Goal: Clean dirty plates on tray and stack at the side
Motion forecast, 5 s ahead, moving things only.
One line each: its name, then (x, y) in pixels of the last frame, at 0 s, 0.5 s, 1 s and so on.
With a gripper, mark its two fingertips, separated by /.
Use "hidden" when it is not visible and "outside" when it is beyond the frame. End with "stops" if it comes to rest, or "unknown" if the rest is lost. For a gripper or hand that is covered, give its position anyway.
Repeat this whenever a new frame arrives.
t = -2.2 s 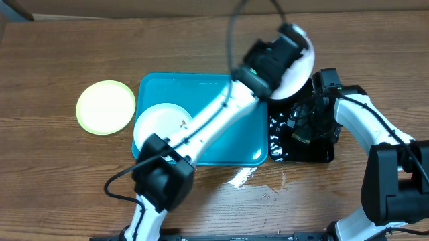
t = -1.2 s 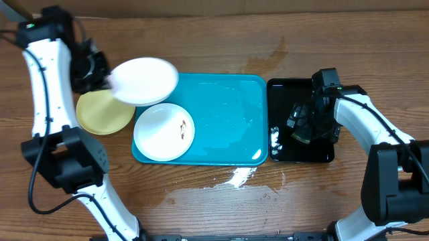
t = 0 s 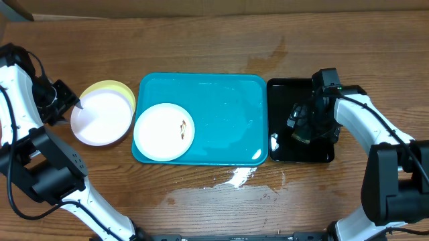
pale pink plate: (101, 117) (105, 106) stops
white plate: (164, 132) (164, 132) (164, 132) (164, 132) (164, 132) (164, 132) (164, 132) (186, 117) (208, 104) (213, 101) (213, 101)
robot's left gripper: (70, 120)/(83, 108) (92, 98)/(106, 89) (136, 89)/(150, 85) (137, 91)/(149, 88) (132, 92)/(147, 89) (136, 102)/(150, 99) (137, 101)/(151, 98) (137, 101)/(151, 97) (144, 94)/(157, 91) (174, 88)/(189, 86) (181, 104)/(194, 102)
robot's right gripper: (291, 126)/(320, 136) (291, 126)/(320, 136) (288, 111)/(315, 121) (288, 105)/(318, 112) (234, 104)/(254, 99) (196, 124)/(206, 119) (193, 127)/(198, 125) (213, 113)/(213, 113) (237, 104)/(249, 103) (253, 89)/(286, 89) (290, 96)/(323, 102)

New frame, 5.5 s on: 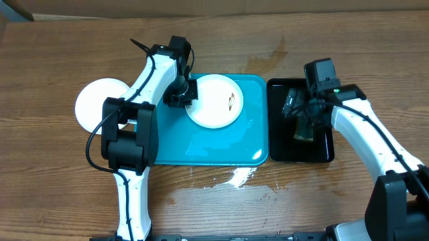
green and yellow sponge: (305, 126) (305, 126) (305, 127) (303, 128) (299, 125) (295, 120) (294, 119) (294, 120) (294, 120) (294, 123) (298, 118)
robot's right gripper: (290, 107)/(320, 114) (291, 113)/(317, 122) (293, 113)/(313, 120) (289, 120)/(310, 125) (296, 140)/(308, 143) (288, 130)/(309, 134) (290, 121)/(314, 125) (285, 137)/(302, 140) (286, 128)/(306, 131) (286, 117)/(304, 120) (299, 120)/(299, 120)

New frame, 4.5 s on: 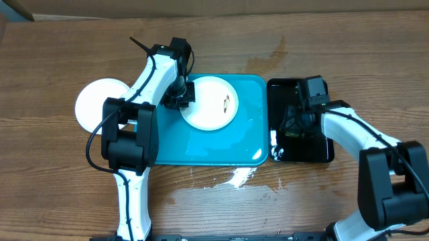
white plate: (209, 103) (209, 103) (212, 100) (224, 102) (227, 105) (224, 107) (221, 110) stops
green and yellow sponge: (294, 123) (298, 118) (298, 117) (295, 118) (282, 118) (261, 117) (241, 116) (233, 116) stops
robot's left gripper: (180, 109)/(184, 109) (182, 108)/(182, 108) (179, 97)/(179, 97) (188, 97)/(188, 97) (208, 101)/(208, 101) (197, 101)/(197, 101) (193, 112)/(193, 112) stops
robot's right gripper: (286, 118)/(304, 121) (299, 116)/(300, 116) (301, 114)/(302, 114) (299, 116)/(300, 116) (285, 103)/(285, 103) (247, 107)/(248, 107) (232, 110)/(233, 110) (229, 113)/(236, 113) (228, 109)/(242, 109) (231, 119)/(237, 119) (230, 125)/(242, 126)

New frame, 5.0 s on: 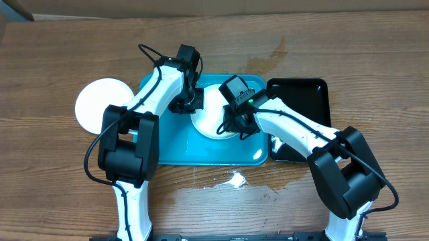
green and yellow sponge: (233, 118) (231, 120) (231, 120) (230, 118) (230, 114) (229, 108) (227, 105) (229, 98) (242, 77) (267, 41) (305, 87)
robot's right gripper: (230, 125)/(242, 126) (228, 127)/(241, 128) (234, 130)/(236, 130) (238, 128)/(238, 128) (240, 123)/(240, 123) (240, 113)/(240, 113) (240, 108)/(240, 108) (238, 101)/(239, 101) (237, 88)/(237, 88) (258, 57)/(258, 57) (317, 98)/(317, 99)

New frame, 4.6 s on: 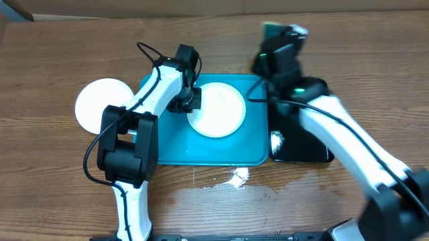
white plate: (217, 110) (214, 114) (220, 105) (230, 100) (249, 86) (275, 75) (287, 65) (284, 69) (265, 81) (245, 93) (239, 101)
green and yellow sponge: (272, 33) (314, 100) (306, 130) stops
robot's left gripper: (187, 111)/(188, 111) (186, 115)/(186, 115) (192, 99)/(192, 99) (198, 101)/(198, 101) (221, 82)/(221, 82) (239, 63)/(239, 63) (266, 61)/(266, 61) (268, 57)/(268, 57) (255, 68)/(255, 68) (212, 86)/(212, 86) (209, 104)/(209, 104)
robot's right gripper: (273, 54)/(273, 54) (321, 104)/(322, 105) (314, 117)/(322, 120) (302, 119)/(326, 128) (310, 117)/(335, 132) (318, 118)/(344, 134) (322, 116)/(348, 135) (321, 117)/(347, 136) (304, 124)/(330, 140) (296, 126)/(319, 137) (295, 116)/(316, 125)

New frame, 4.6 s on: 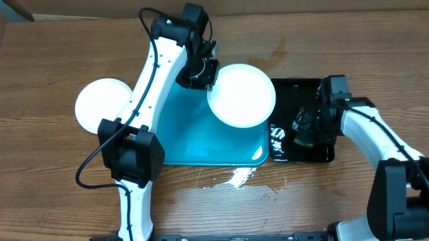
white plate: (241, 96) (238, 103) (235, 110) (233, 115) stops
green and yellow sponge: (306, 133) (306, 133) (307, 133) (307, 134) (305, 136) (304, 138) (297, 129) (290, 116) (271, 107) (237, 103) (233, 94)
robot's left gripper: (211, 90)/(211, 90) (208, 107)/(208, 107) (206, 108)/(206, 108) (206, 106)/(206, 106) (206, 110)/(206, 110) stops
robot's right gripper: (294, 126)/(317, 135) (296, 116)/(314, 123) (296, 121)/(315, 129) (296, 128)/(318, 136) (297, 139)/(311, 145) (299, 128)/(314, 133) (304, 125)/(310, 127) (299, 117)/(306, 119) (264, 95)/(270, 97) (232, 99)/(233, 99) (237, 88)/(237, 88)

